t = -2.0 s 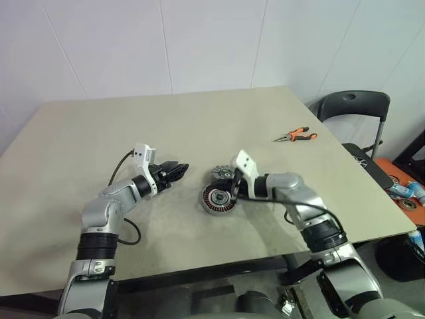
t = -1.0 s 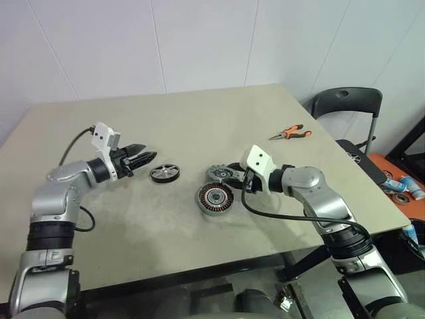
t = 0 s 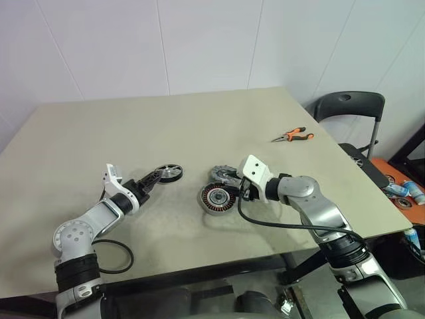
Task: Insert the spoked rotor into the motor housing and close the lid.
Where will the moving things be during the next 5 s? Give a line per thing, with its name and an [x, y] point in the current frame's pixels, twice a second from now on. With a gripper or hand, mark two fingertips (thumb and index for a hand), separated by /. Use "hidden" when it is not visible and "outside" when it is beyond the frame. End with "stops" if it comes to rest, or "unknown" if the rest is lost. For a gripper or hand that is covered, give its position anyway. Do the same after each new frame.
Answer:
spoked rotor: [169, 173] [170, 173] [171, 173] [173, 171] [185, 162] [211, 183] [221, 190] [226, 192] [224, 192] [228, 192] [229, 194]
left gripper: [162, 170]/[163, 175] [170, 170]/[170, 175] [171, 171]/[172, 175] [170, 169]/[171, 172] [179, 159]/[180, 162] [205, 179]/[205, 182] [216, 186]/[215, 189] [220, 188]/[220, 191] [219, 188]/[218, 191] [216, 180]/[215, 185] [188, 145]/[188, 148]
right gripper: [222, 187]/[227, 173] [223, 189]/[229, 175] [224, 190]/[230, 176] [224, 190]/[230, 176] [235, 169]/[241, 157] [243, 162]/[252, 151] [243, 164]/[252, 153] [241, 168]/[249, 157] [240, 171]/[249, 160] [241, 171]/[250, 160] [242, 184]/[248, 172]

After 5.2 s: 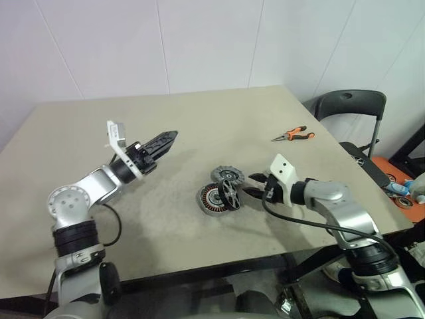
spoked rotor: [229, 195] [228, 196] [222, 193] [192, 180] [168, 191] [163, 193] [159, 192] [159, 192] [162, 193] [165, 192] [166, 192]
left gripper: [177, 131]/[177, 134] [176, 149]/[177, 152] [178, 159]/[178, 162] [179, 159]/[179, 162] [174, 159]/[174, 162] [161, 161]/[161, 165] [145, 181]/[145, 185] [146, 195]/[146, 200] [157, 192]/[156, 197] [161, 191]/[160, 195] [161, 192]/[161, 196]
right gripper: [242, 189]/[248, 176] [241, 194]/[245, 182] [238, 197]/[240, 183] [242, 198]/[246, 179] [226, 192]/[229, 172] [187, 187]/[185, 166] [184, 190]/[181, 169] [190, 194]/[187, 174] [193, 195]/[190, 175] stops
human hand: outside outside [222, 183]/[210, 180] [205, 159]/[193, 162] [232, 150]/[220, 155] outside outside outside outside outside outside

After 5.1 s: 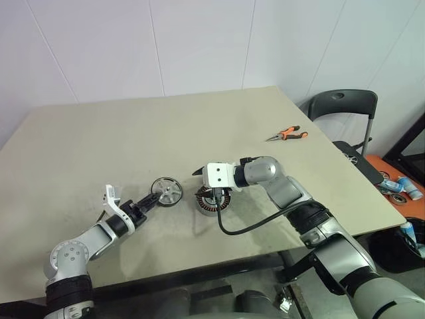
spoked rotor: [167, 192] [187, 185] [207, 180] [216, 187] [210, 192] [212, 193] [214, 193] [215, 195] [215, 195] [213, 196] [212, 197]
left gripper: [161, 192]/[161, 196] [181, 185]/[181, 189] [200, 180]/[200, 183] [209, 186]/[209, 190] [204, 190]/[204, 194] [205, 192]/[205, 195] [207, 192]/[206, 195] [209, 194]/[209, 197] [209, 192]/[208, 196] [198, 184]/[198, 189] [166, 162]/[165, 165]
right gripper: [195, 195]/[192, 175] [212, 174]/[215, 157] [229, 154]/[238, 140] [231, 161]/[240, 146] [229, 163]/[238, 148] [228, 166]/[237, 150] [228, 168]/[236, 153] [228, 168]/[237, 153] [229, 168]/[237, 152] [229, 168]/[237, 152] [225, 172]/[233, 156]

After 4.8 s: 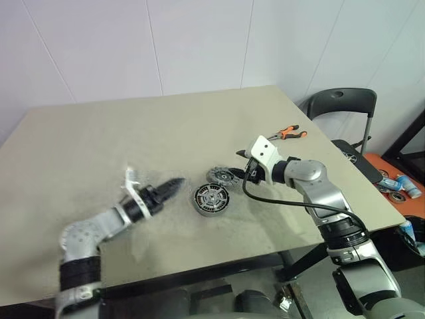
left gripper: [184, 178]/[185, 181] [167, 163]/[166, 166] [169, 166]/[168, 168] [169, 167]/[169, 170] [174, 165]/[173, 169] [175, 166]/[175, 169] [178, 167]/[177, 169] [178, 168]/[178, 171] [179, 172]/[178, 175] stops
right gripper: [228, 169]/[236, 153] [222, 177]/[228, 164] [215, 185]/[220, 176] [211, 190]/[213, 186] [209, 190]/[211, 187] [210, 184]/[214, 178] [241, 157]/[252, 149] [245, 185]/[250, 168] [230, 191]/[239, 195] [221, 193]/[233, 205] [224, 195]/[231, 203]

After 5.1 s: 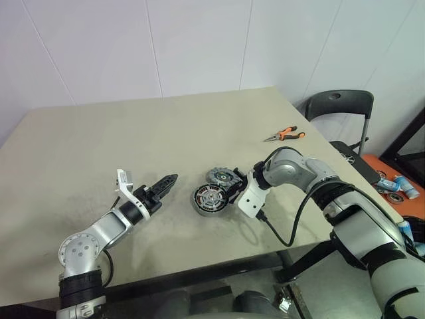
spoked rotor: [211, 198] [216, 190] [218, 189] [211, 187] [211, 186] [213, 187] [212, 187] stops
round motor housing: [211, 201] [211, 192] [214, 192] [210, 189] [210, 189] [212, 189] [212, 189] stops
grey ribbed lid: [223, 177] [237, 179] [241, 184] [241, 184] [240, 183] [242, 183] [241, 183] [240, 183] [237, 182] [238, 178] [241, 170]
left gripper: [177, 174]/[177, 177] [178, 174]/[178, 177] [180, 175]/[179, 178] [181, 176]/[180, 178] [181, 176]/[181, 179] [182, 175]/[182, 178] [184, 176]/[184, 179] [185, 178]/[184, 180] stops
right gripper: [225, 195]/[230, 203] [228, 196]/[232, 201] [228, 193]/[233, 201] [221, 192]/[227, 194] [224, 187]/[224, 172] [242, 165]/[245, 164] [246, 179]/[249, 180] [252, 186]/[254, 189] [245, 184]/[248, 187] [236, 182]/[239, 184] [229, 182]/[234, 179]

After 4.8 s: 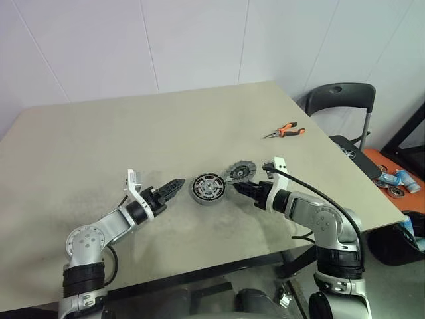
right gripper: [232, 185]/[236, 183] [224, 178]/[230, 172] [240, 185]/[244, 182] [244, 185]/[246, 187] [244, 185]/[246, 187] [244, 186]/[246, 186] [242, 186]/[244, 185] [227, 181]/[232, 179] [233, 177]/[237, 175] [242, 188]/[245, 187] [245, 193]/[248, 194]

